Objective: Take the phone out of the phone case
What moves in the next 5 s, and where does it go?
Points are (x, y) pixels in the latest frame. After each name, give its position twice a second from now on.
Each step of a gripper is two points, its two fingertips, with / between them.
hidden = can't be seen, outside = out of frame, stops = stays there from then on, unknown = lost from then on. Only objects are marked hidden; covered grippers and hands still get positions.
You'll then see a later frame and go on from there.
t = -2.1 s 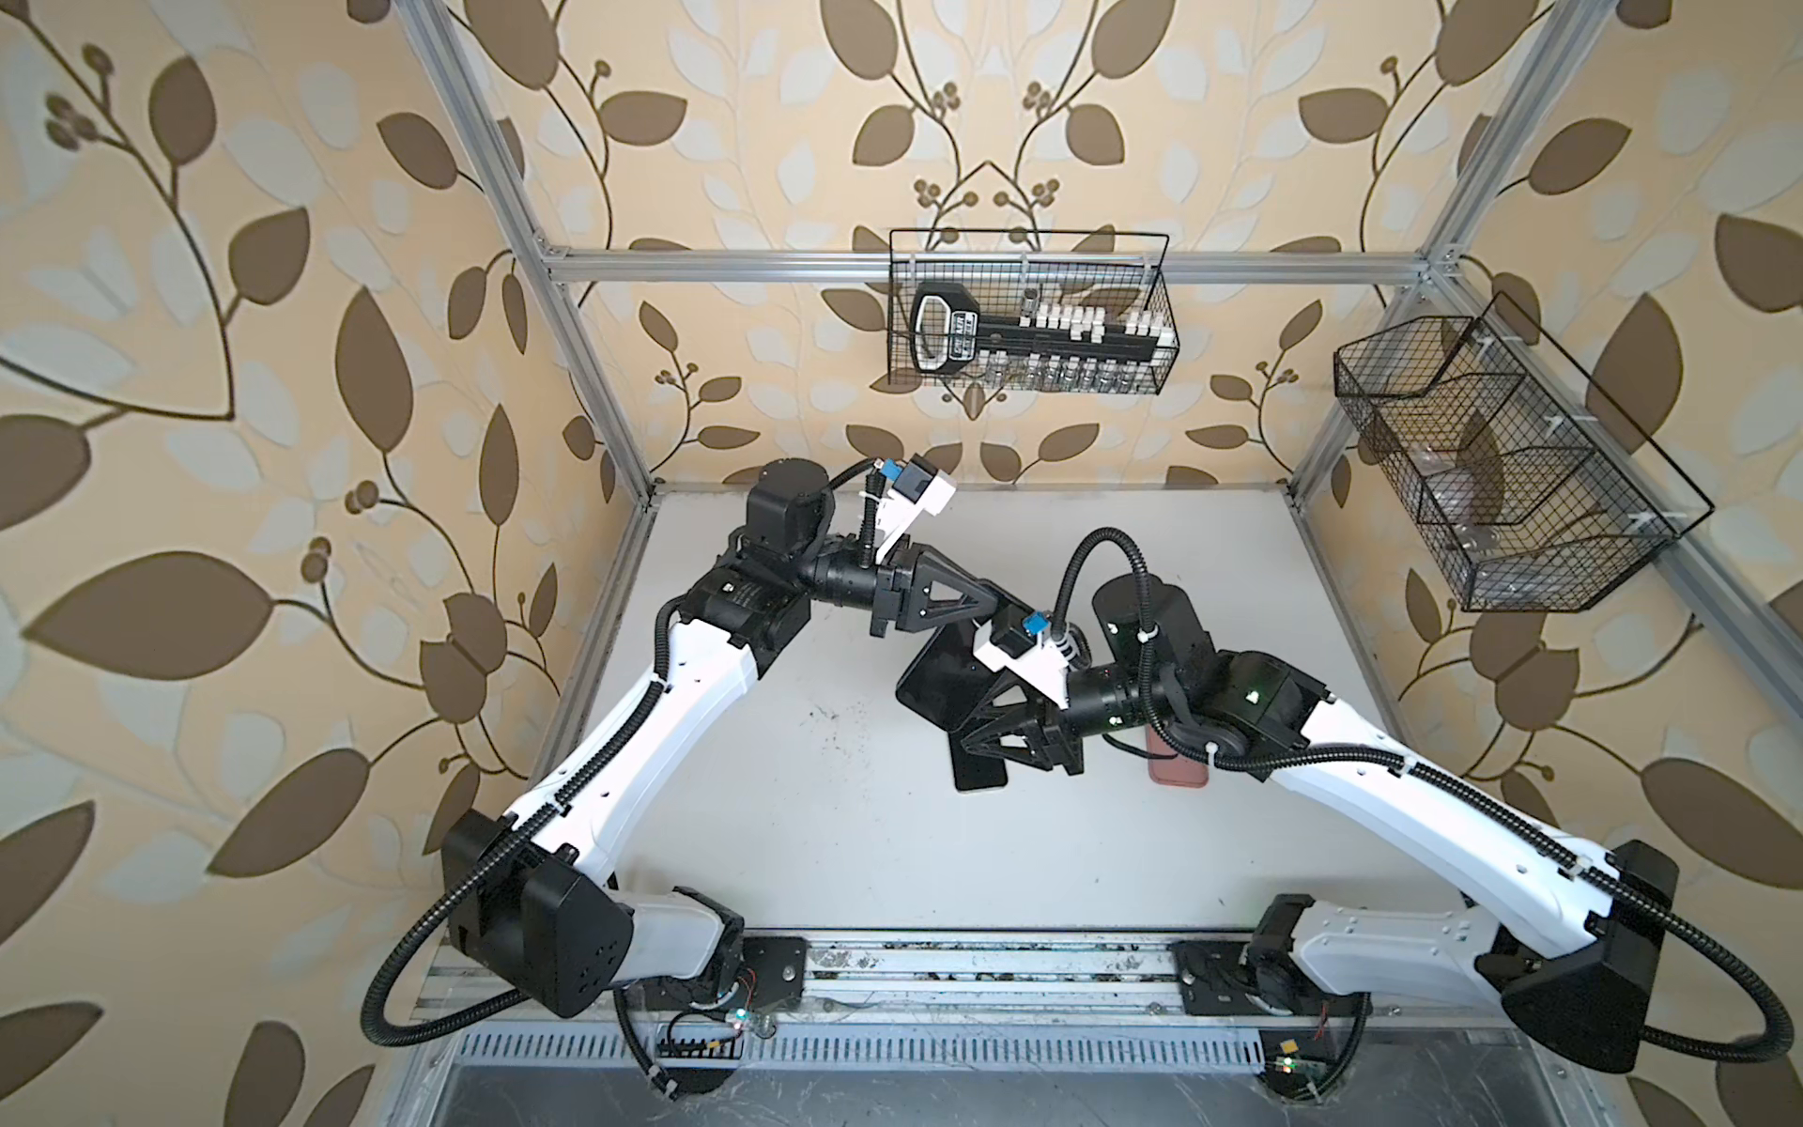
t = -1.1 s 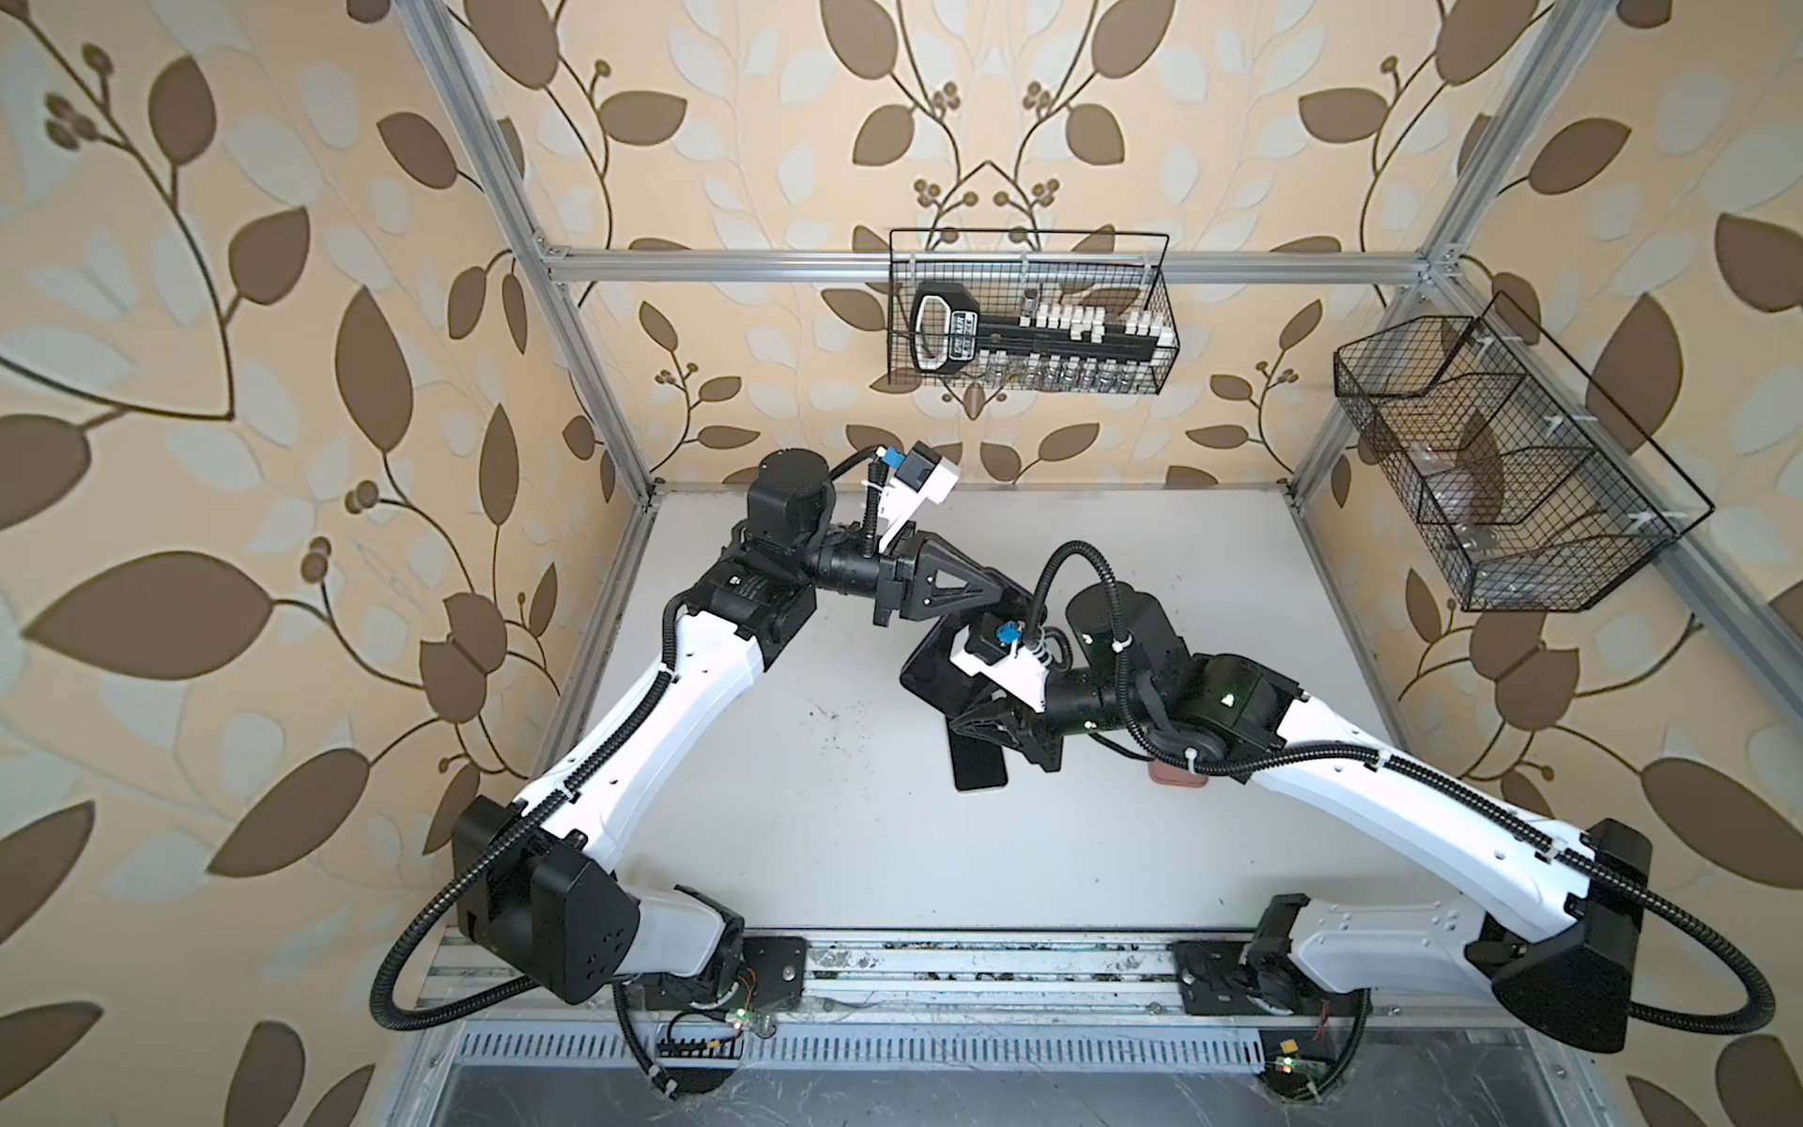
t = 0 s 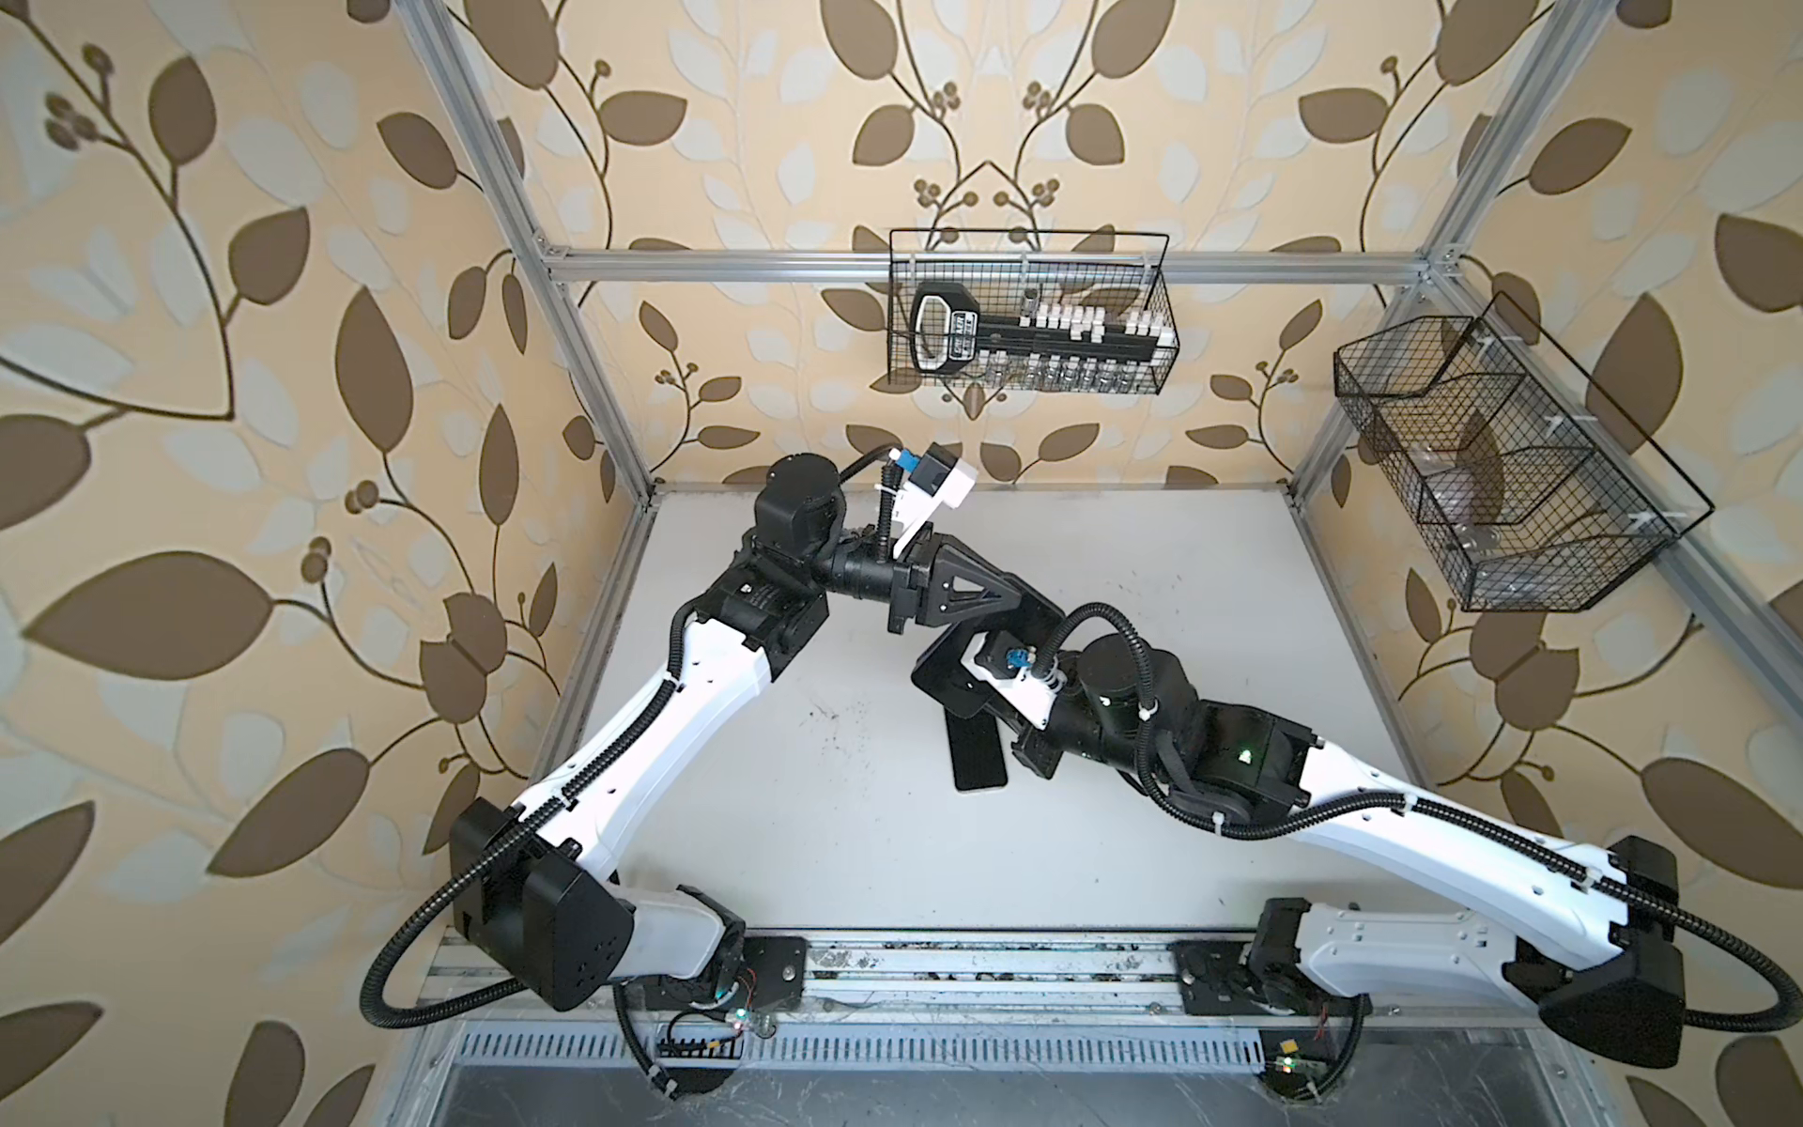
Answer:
black smartphone: (986, 645) (995, 641) (997, 646) (986, 599) (970, 582) (957, 585) (960, 581) (969, 578) stops
black phone case: (986, 645) (995, 641) (997, 646) (986, 599) (970, 582) (957, 585) (960, 581) (969, 578) stops
robot's left gripper: (1022, 596)/(1021, 601) (1026, 589)/(1025, 595) (1025, 600)/(1025, 604) (1001, 528)/(1003, 529) (975, 519)/(979, 518) (939, 536)/(942, 533) (935, 529)/(937, 525) (947, 528)/(948, 524) stops
robot's right gripper: (971, 694)/(975, 686) (989, 683)/(993, 675) (1016, 651)/(1026, 639) (1020, 697)/(1031, 672) (998, 719)/(1002, 691) (988, 683)/(996, 670) (1002, 655)/(1003, 665) (1011, 640)/(1005, 655) (1000, 635)/(995, 654) stops

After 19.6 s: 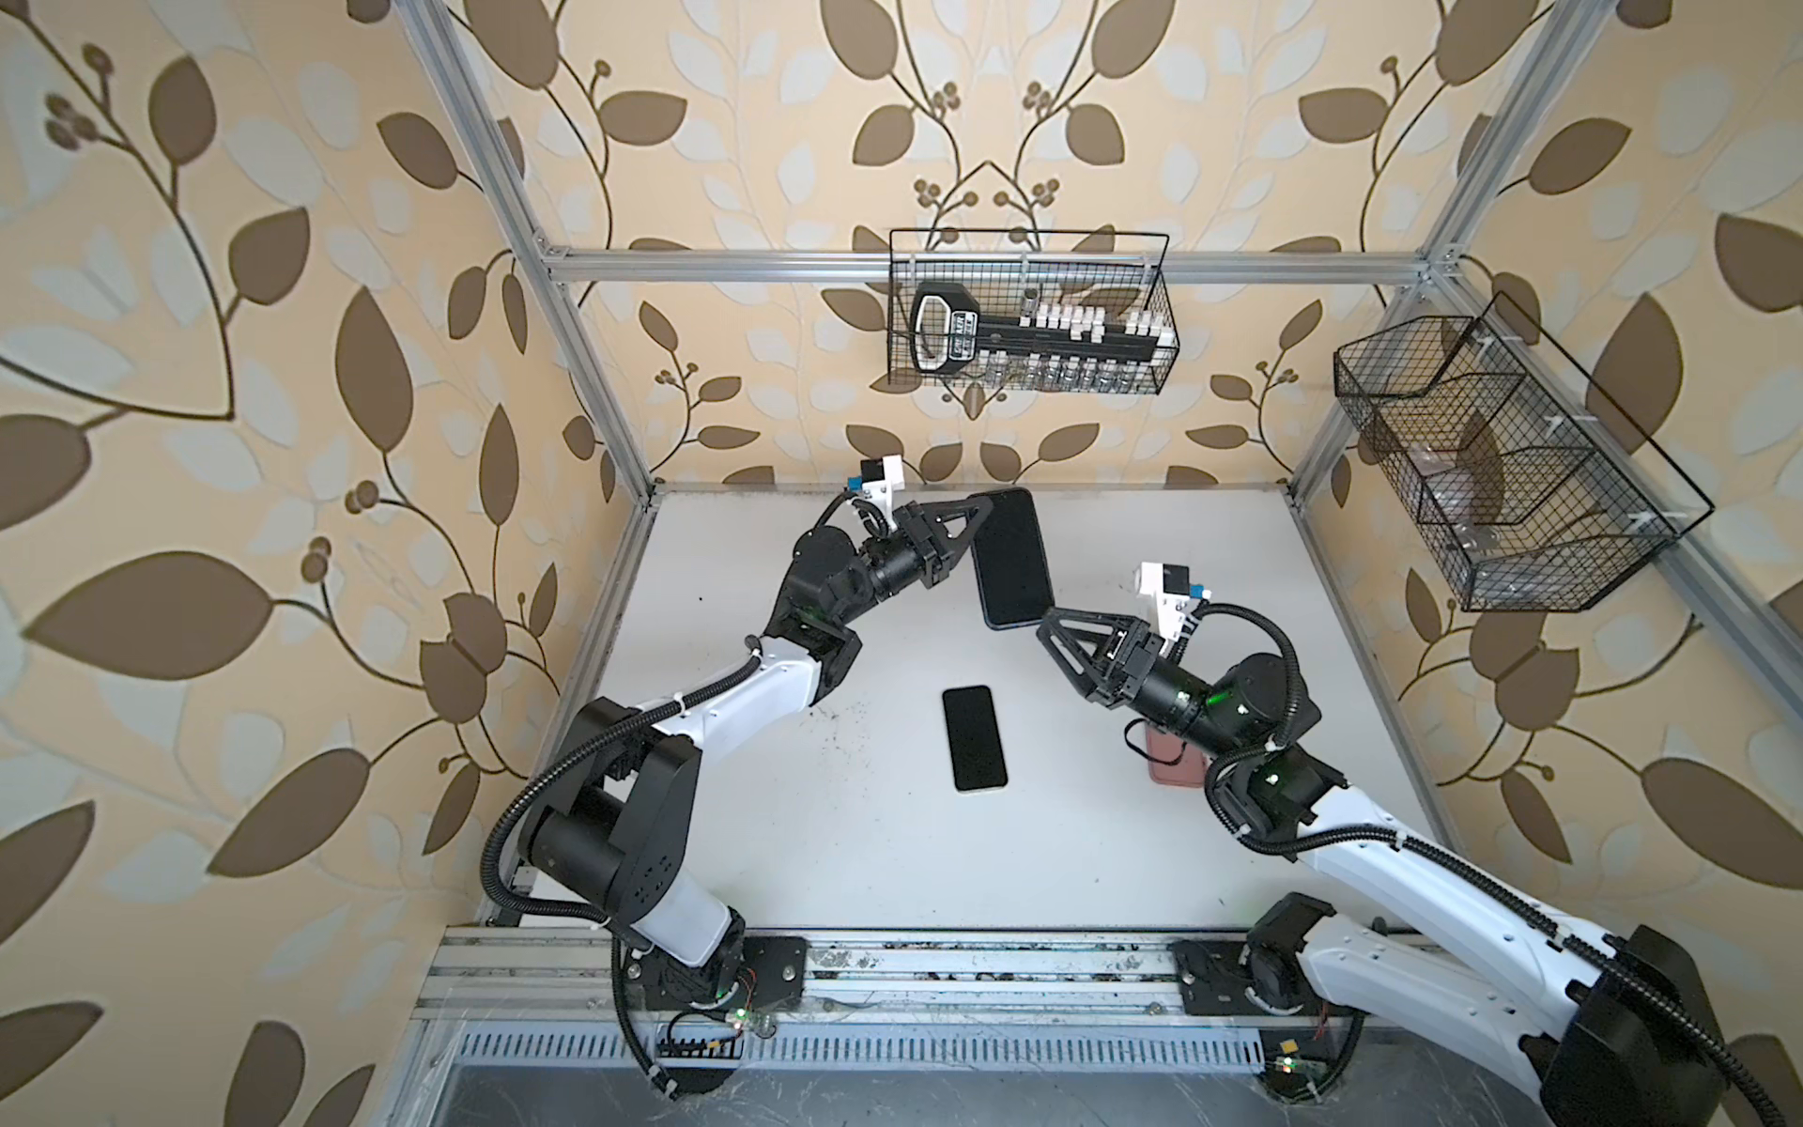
robot's left gripper: (991, 507)/(991, 504) (979, 514)/(980, 511) (977, 508)/(977, 505) (982, 529)/(983, 525) (993, 554)/(994, 551) (987, 517)/(987, 513) (983, 504)/(983, 500) (981, 499)/(981, 496) (979, 498)/(979, 495) (991, 503)/(991, 500) (999, 519)/(999, 515)

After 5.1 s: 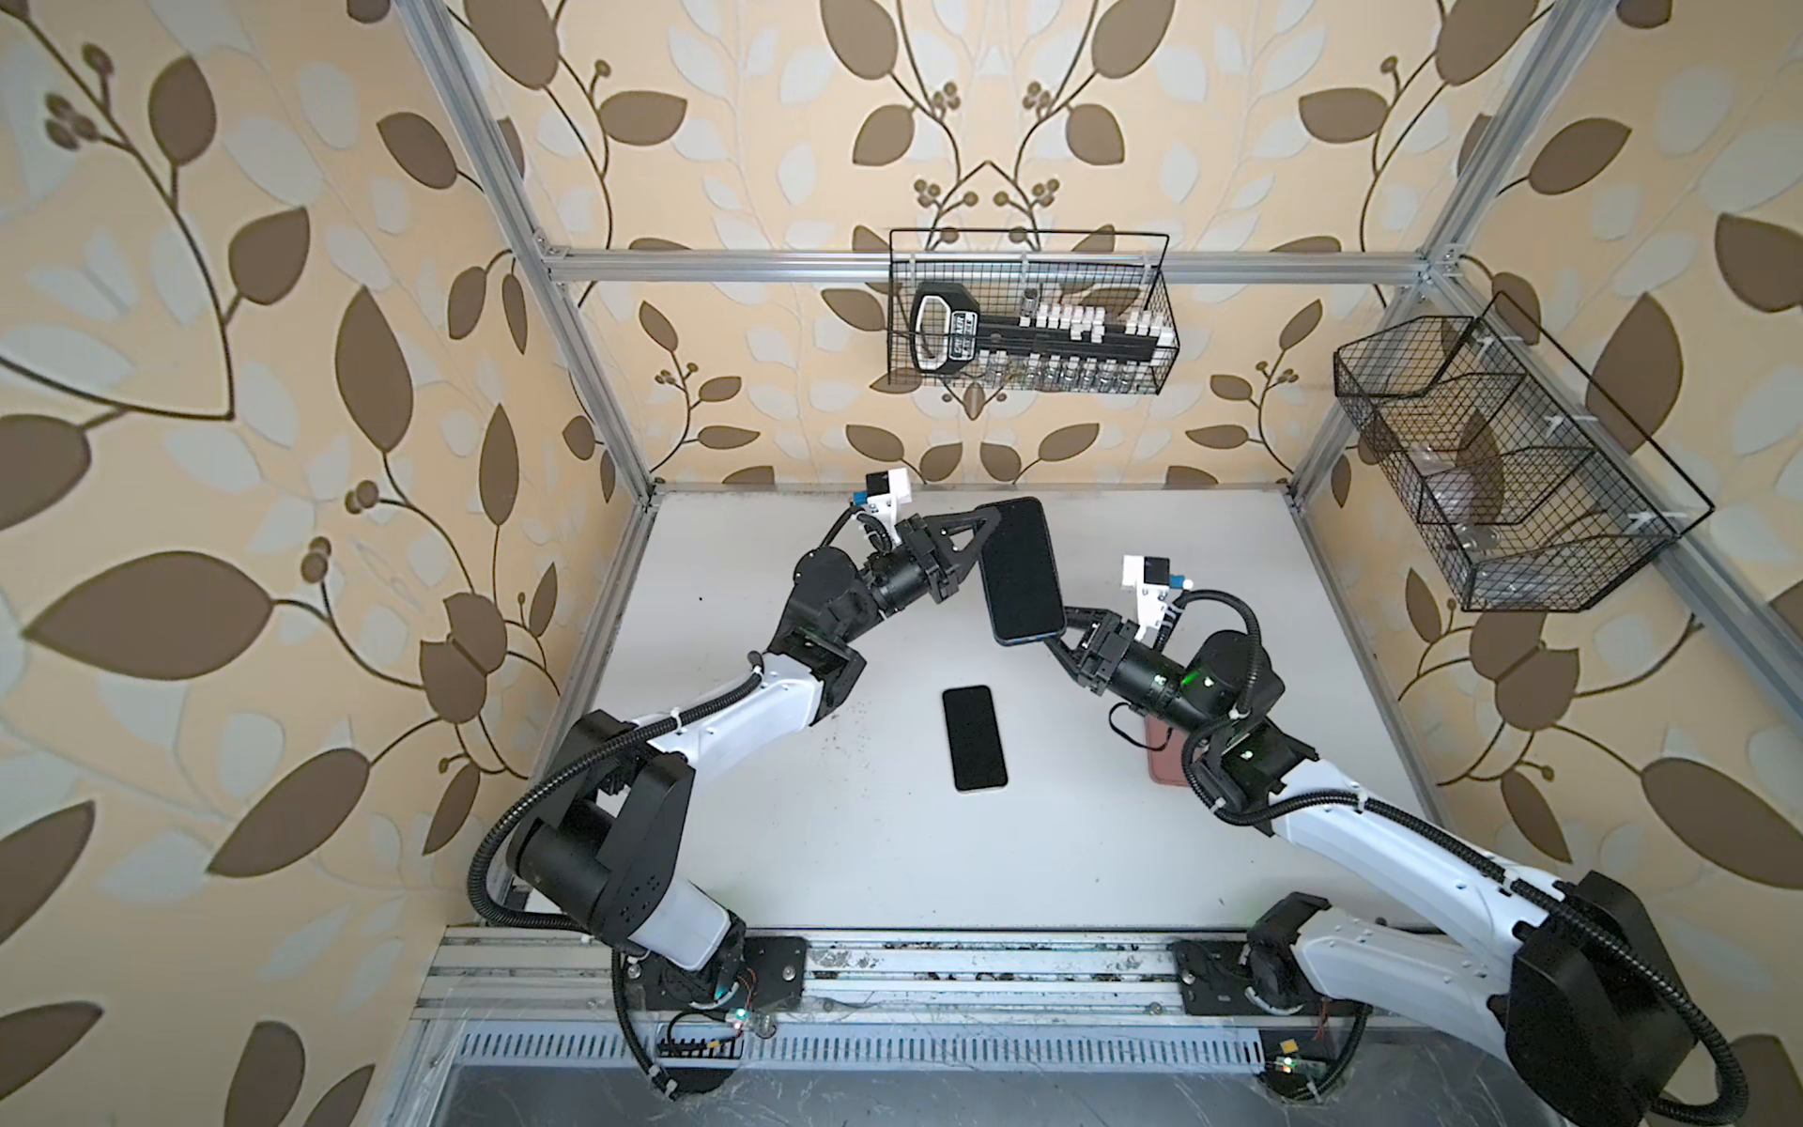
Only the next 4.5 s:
robot's left gripper: (999, 519)/(999, 515) (1001, 522)/(1001, 518) (1000, 542)/(1002, 527) (995, 570)/(1005, 529) (968, 624)/(988, 566) (1004, 650)/(1014, 583) (1013, 637)/(1014, 568) (1015, 634)/(1014, 565) (1011, 628)/(1014, 584) (1010, 621)/(1011, 611)

